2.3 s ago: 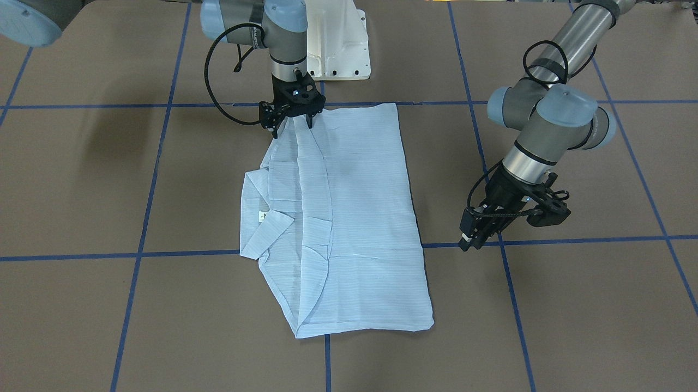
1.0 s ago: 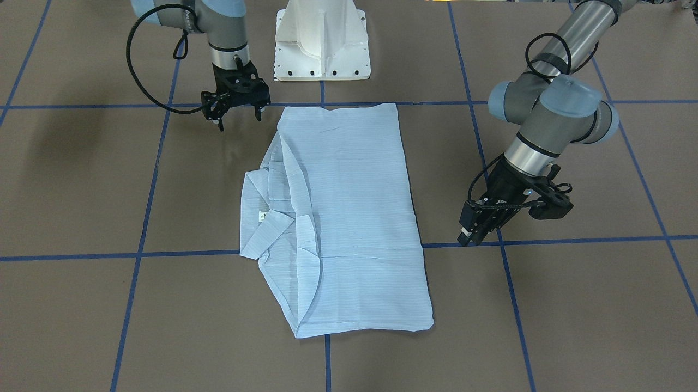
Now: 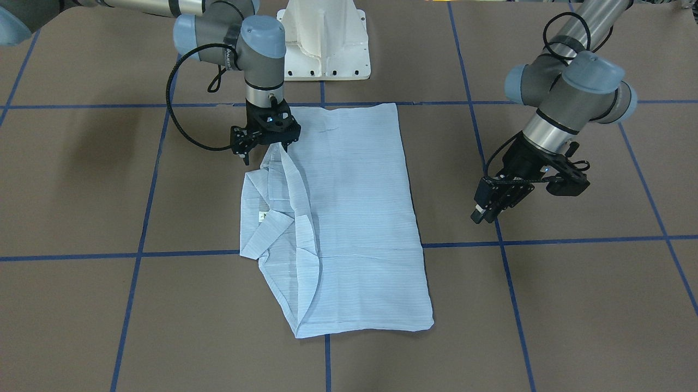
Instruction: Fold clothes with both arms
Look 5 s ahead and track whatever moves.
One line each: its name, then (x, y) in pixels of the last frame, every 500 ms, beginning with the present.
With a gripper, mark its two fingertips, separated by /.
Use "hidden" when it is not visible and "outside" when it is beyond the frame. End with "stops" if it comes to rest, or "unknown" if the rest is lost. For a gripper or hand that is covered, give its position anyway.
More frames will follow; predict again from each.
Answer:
robot's right gripper: (282, 155)/(248, 163) (256, 159)/(220, 168) (273, 151)/(236, 155) (299, 132)/(269, 122) (302, 129)/(281, 112) (302, 130)/(282, 112) (302, 129)/(283, 112) (302, 129)/(284, 113) (299, 128)/(287, 117) stops

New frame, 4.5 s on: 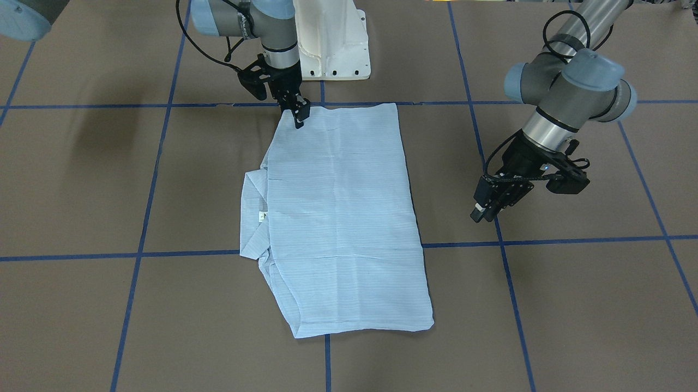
light blue shirt: (337, 222) (337, 222) (337, 222) (337, 222) (337, 221) (337, 221) (337, 220) (337, 220) (337, 220) (336, 218) (333, 207)
robot's left gripper: (485, 220)/(474, 221) (486, 220)/(474, 221) (485, 219)/(474, 219) (463, 194)/(452, 195) (423, 138)/(414, 140) (405, 119)/(396, 122) (394, 109)/(384, 113) (393, 105)/(382, 110) (389, 104)/(379, 108) (382, 105)/(382, 105) (378, 97)/(378, 97)
robot's right gripper: (299, 127)/(287, 116) (297, 124)/(290, 117) (294, 121)/(294, 120) (293, 121)/(293, 121) (291, 119)/(291, 118) (290, 114)/(289, 114) stops

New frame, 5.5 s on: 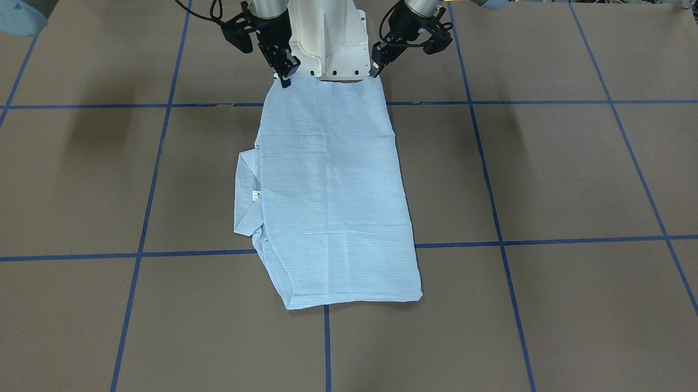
light blue shirt: (330, 196) (329, 195) (327, 194) (329, 209) (330, 223) (331, 227) (332, 233) (333, 240) stops
robot's left gripper: (371, 77)/(371, 77) (366, 64)/(366, 64) (371, 97)/(371, 97) (387, 152)/(387, 152) (398, 201)/(398, 201) (406, 242)/(406, 242) (411, 268)/(411, 268) (419, 286)/(419, 286) (438, 292)/(426, 298) (452, 291)/(438, 295) (525, 278)/(508, 276)
robot's right gripper: (287, 87)/(286, 87) (282, 79)/(282, 78) (282, 113)/(281, 112) (283, 160)/(283, 160) (291, 212)/(290, 212) (296, 246)/(296, 246) (295, 265)/(295, 265) (295, 283)/(294, 282) (297, 308)/(274, 292) (268, 314)/(233, 293) (162, 295)/(121, 283)

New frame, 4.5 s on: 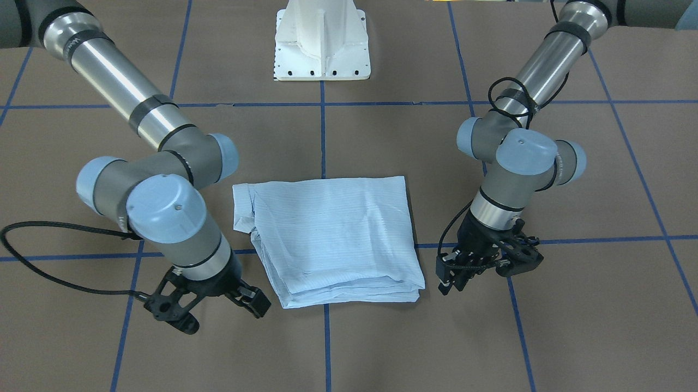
robot's left gripper: (456, 290)/(442, 294) (532, 277)/(515, 274) (650, 247)/(618, 236) outside/(689, 204) outside outside outside stops
robot's right gripper: (262, 313)/(226, 293) (152, 294)/(110, 282) (10, 263)/outside outside outside outside outside outside stops

